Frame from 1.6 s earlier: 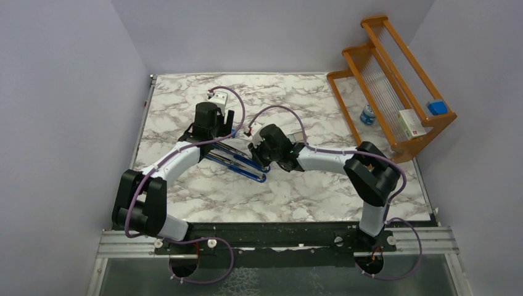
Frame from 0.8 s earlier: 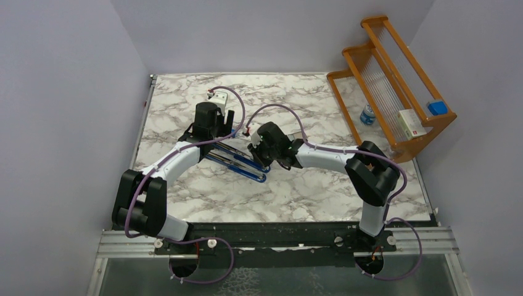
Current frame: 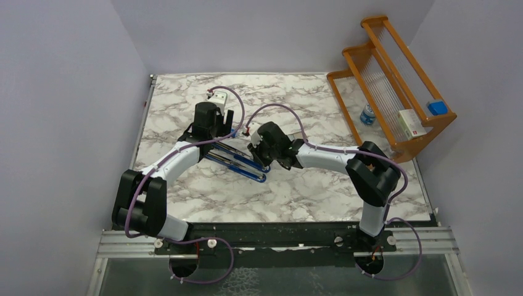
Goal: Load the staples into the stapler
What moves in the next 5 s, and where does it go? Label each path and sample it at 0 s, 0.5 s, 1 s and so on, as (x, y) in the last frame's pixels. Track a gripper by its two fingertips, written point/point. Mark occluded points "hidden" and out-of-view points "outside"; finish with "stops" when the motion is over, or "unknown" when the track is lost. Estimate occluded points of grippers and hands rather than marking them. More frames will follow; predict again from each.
robot's right gripper: (254, 160)/(256, 158) (253, 158)/(255, 155) (257, 153)/(262, 149) (255, 159)/(260, 156) (255, 160)/(260, 157) (255, 159)/(258, 157) (255, 155)/(258, 153) (254, 155)/(259, 152) (254, 157)/(258, 154) stops

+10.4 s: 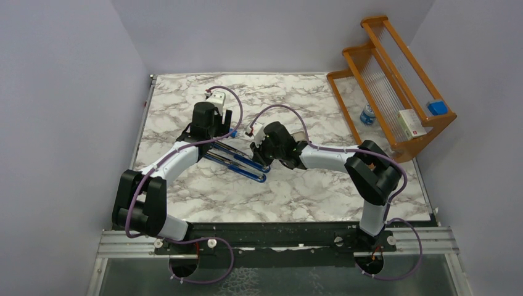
robot's right gripper: (253, 159)/(254, 158) (254, 159)/(254, 158) (253, 159)/(254, 158) (253, 159)/(254, 158) (253, 160)/(255, 158) (253, 161)/(255, 157) (253, 162)/(257, 156) (250, 157)/(256, 151) (246, 153)/(252, 148) (248, 157)/(254, 152) (249, 158)/(255, 153)

